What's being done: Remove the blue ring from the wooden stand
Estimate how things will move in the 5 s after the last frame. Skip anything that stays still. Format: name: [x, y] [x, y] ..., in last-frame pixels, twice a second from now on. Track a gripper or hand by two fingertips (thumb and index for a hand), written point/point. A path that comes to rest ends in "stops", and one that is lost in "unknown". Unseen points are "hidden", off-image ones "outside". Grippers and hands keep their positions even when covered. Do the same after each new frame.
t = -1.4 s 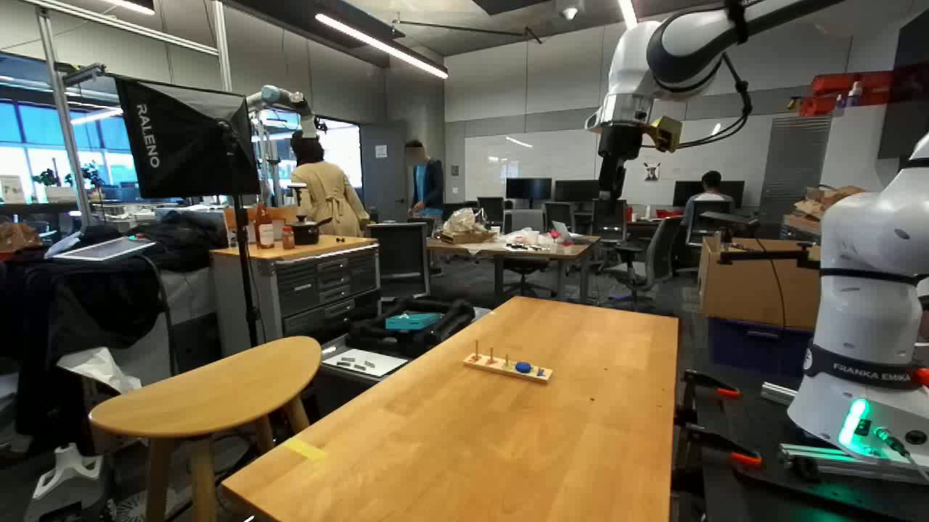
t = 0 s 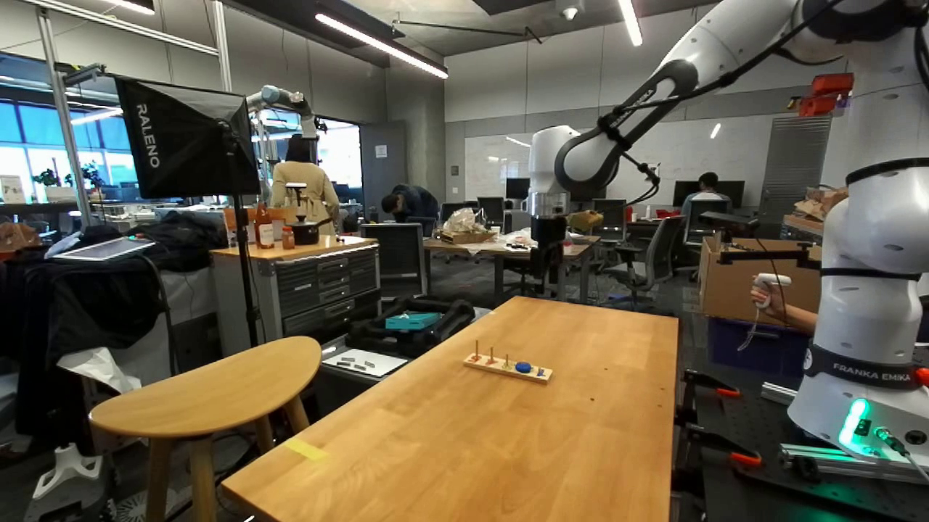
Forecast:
blue ring: [523, 367] [523, 367] [523, 367] [523, 367] [523, 367] [522, 367] [520, 366] [512, 356] [520, 370] [523, 382] [523, 387]
human hand: [765, 278]/[755, 286] [756, 302]/[745, 307] [758, 304]/[748, 309] [750, 302]/[739, 308] [746, 306]/[734, 310] [752, 297]/[740, 301] [760, 284]/[747, 289] [760, 277]/[748, 282] [752, 285]/[739, 289] [764, 259]/[751, 264] [787, 240]/[775, 245]
gripper: [553, 283]/[541, 293] [540, 314]/[526, 327] [549, 345]/[537, 360] [540, 353]/[528, 369] [530, 360]/[520, 374] [526, 365]/[520, 373] [525, 364]/[519, 371] [517, 353]/[511, 360] [524, 366]/[519, 374] [526, 369]/[518, 384] [501, 313]/[488, 325]

